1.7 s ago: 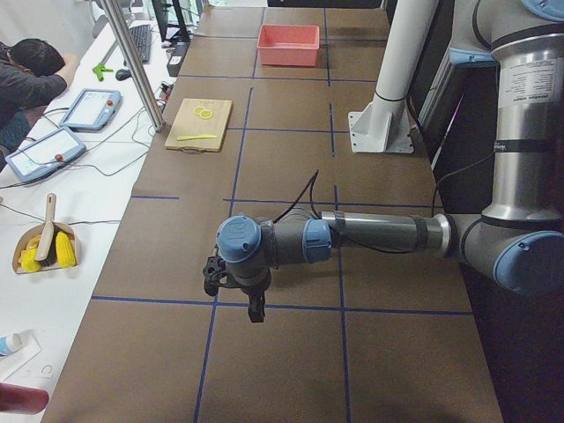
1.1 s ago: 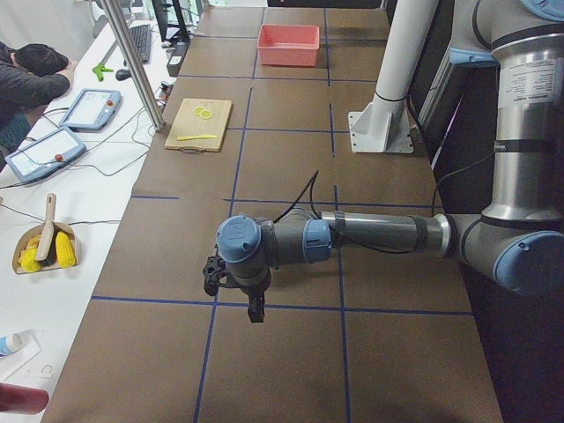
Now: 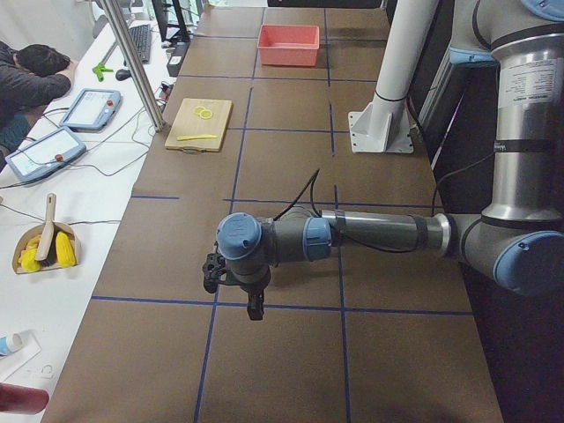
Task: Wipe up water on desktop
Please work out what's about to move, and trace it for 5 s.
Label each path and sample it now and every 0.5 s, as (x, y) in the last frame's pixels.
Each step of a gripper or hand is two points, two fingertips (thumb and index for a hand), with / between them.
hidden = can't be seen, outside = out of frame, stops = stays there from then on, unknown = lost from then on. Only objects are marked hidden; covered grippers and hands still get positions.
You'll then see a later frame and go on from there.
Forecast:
human hand on the right: (69, 64)/(75, 61) (69, 64)/(75, 61) (69, 64)/(75, 61) (69, 64)/(75, 61) (69, 64)/(75, 61) (69, 64)/(75, 61) (68, 63)/(75, 60) (67, 62)/(75, 59) (66, 61)/(75, 58) (58, 51)/(65, 46) (46, 37)/(51, 30)
robot's left gripper: (260, 312)/(262, 279) (256, 305)/(258, 272) (253, 273)/(254, 241) (259, 254)/(259, 224) (262, 249)/(261, 221) (265, 249)/(264, 223) (265, 246)/(265, 220) (261, 246)/(261, 221) (260, 243)/(260, 222) (260, 240)/(260, 226) (260, 235)/(260, 228)

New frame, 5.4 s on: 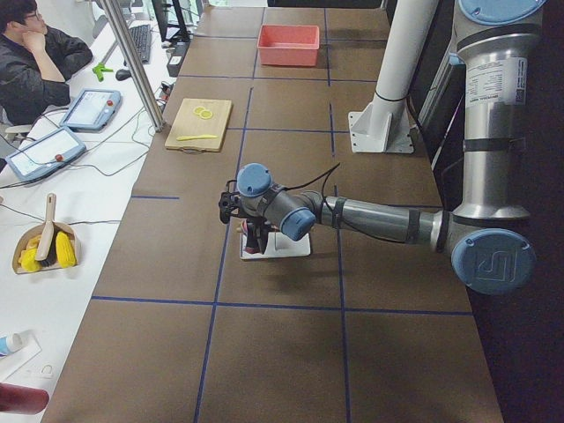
grey and pink cloth: (252, 237) (247, 207) (241, 177) (236, 147) (239, 134) (244, 122) (249, 110) hidden hidden hidden hidden
robot's left gripper: (260, 229)/(260, 227) (251, 221)/(251, 219) (245, 184)/(245, 183) (241, 135)/(240, 134) (258, 120)/(258, 118) (267, 103)/(267, 102) (260, 101)/(260, 100) (264, 97)/(264, 96) (281, 88)/(281, 87) (288, 90)/(289, 89) (294, 90)/(294, 89)
robot's right gripper: (277, 3)/outside (277, 3)/outside (273, 2)/outside (264, 7)/(262, 1) (257, 25)/(253, 20) (263, 45)/(255, 40) (277, 69)/(265, 64) (285, 77)/(272, 73) (289, 80)/(275, 77) (289, 81)/(276, 77) (292, 84)/(278, 80)

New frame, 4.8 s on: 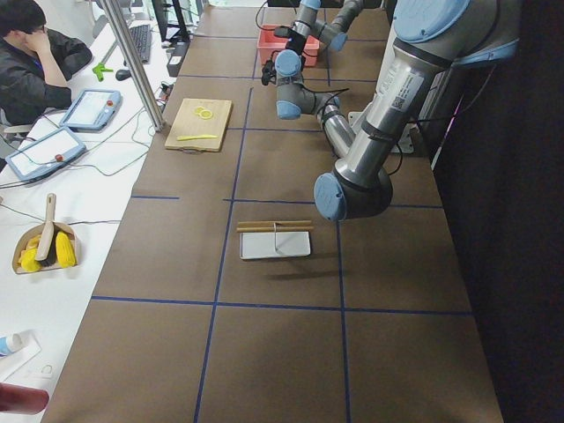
grey and pink cloth: hidden hidden hidden hidden hidden hidden hidden hidden (295, 86) (285, 77) (284, 77)
robot's left gripper: (293, 91)/(293, 90) (294, 90)/(294, 89) (294, 91)/(294, 89) (294, 91)/(294, 89) (294, 91)/(294, 89) (294, 91)/(294, 89) (292, 97)/(296, 82) (289, 99)/(294, 78) (276, 102)/(280, 79) (247, 111)/(250, 86) (219, 126)/(225, 101)
robot's right gripper: (290, 82)/(276, 78) (297, 88)/(282, 85) (298, 90)/(284, 87) (296, 90)/(286, 88) (291, 90)/(290, 90) (291, 90)/(290, 90) (291, 90)/(290, 90) (292, 88)/(292, 88) (293, 80)/(293, 80) (282, 65)/(282, 65) (280, 54)/(280, 54)

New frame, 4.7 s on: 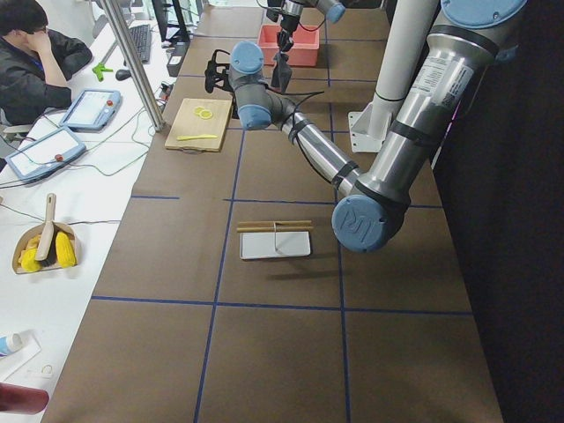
grey and pink cloth: (281, 74) (287, 79) (292, 84) (294, 89) (285, 88) (268, 81) (262, 80) (278, 90) (294, 99) (305, 107) (296, 102)
robot's left gripper: (236, 114)/(239, 88) (214, 136)/(222, 112) (216, 166)/(226, 146) (216, 184)/(228, 164) (217, 191)/(228, 170) (218, 195)/(229, 174) (219, 199)/(230, 177) (217, 201)/(229, 180) (217, 202)/(229, 181) (217, 203)/(229, 182) (215, 209)/(228, 188)
robot's right gripper: (280, 59)/(280, 59) (282, 54)/(282, 54) (293, 65)/(293, 65) (293, 79)/(293, 79) (277, 74)/(276, 74) (257, 61)/(257, 61) (260, 73)/(260, 72) (281, 95)/(281, 95) (305, 103)/(305, 103) (319, 108)/(319, 107) (290, 100)/(290, 100)

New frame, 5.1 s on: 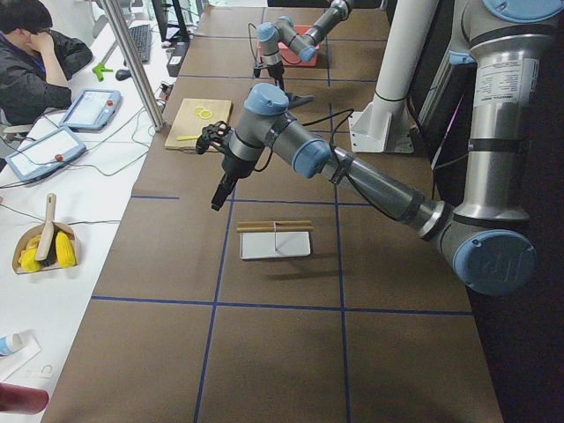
grey and pink cloth: (293, 100) (276, 92) (259, 83) (259, 55) (260, 28) (271, 27) (285, 36) (293, 41) stops
robot's left gripper: (215, 209)/(227, 188) (215, 208)/(228, 187) (224, 230)/(236, 208) (241, 290)/(249, 261) (254, 306)/(260, 274) (251, 309)/(257, 277) (245, 313)/(250, 281) (240, 315)/(245, 284) (236, 317)/(243, 285) (236, 320)/(242, 287) (237, 321)/(242, 289)
robot's right gripper: (285, 98)/(285, 98) (268, 85)/(268, 85) (257, 68)/(257, 68) (250, 36)/(250, 36) (259, 5)/(259, 5) (289, 0)/(289, 0) (297, 3)/(297, 2) (291, 4)/outside outside stops

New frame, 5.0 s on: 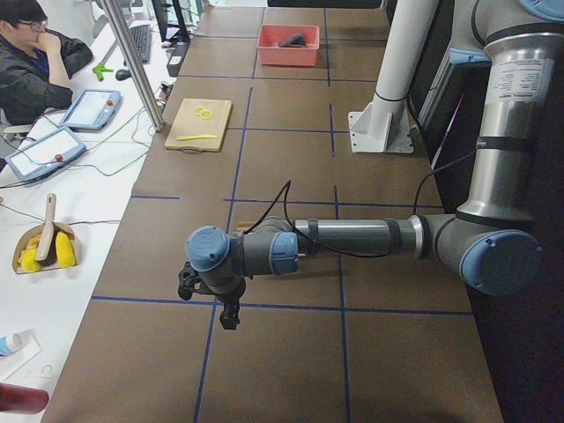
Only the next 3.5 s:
robot's left gripper: (237, 321)/(242, 288) (236, 323)/(241, 290) (235, 322)/(241, 289) (239, 321)/(244, 287) (250, 322)/(254, 288) stops

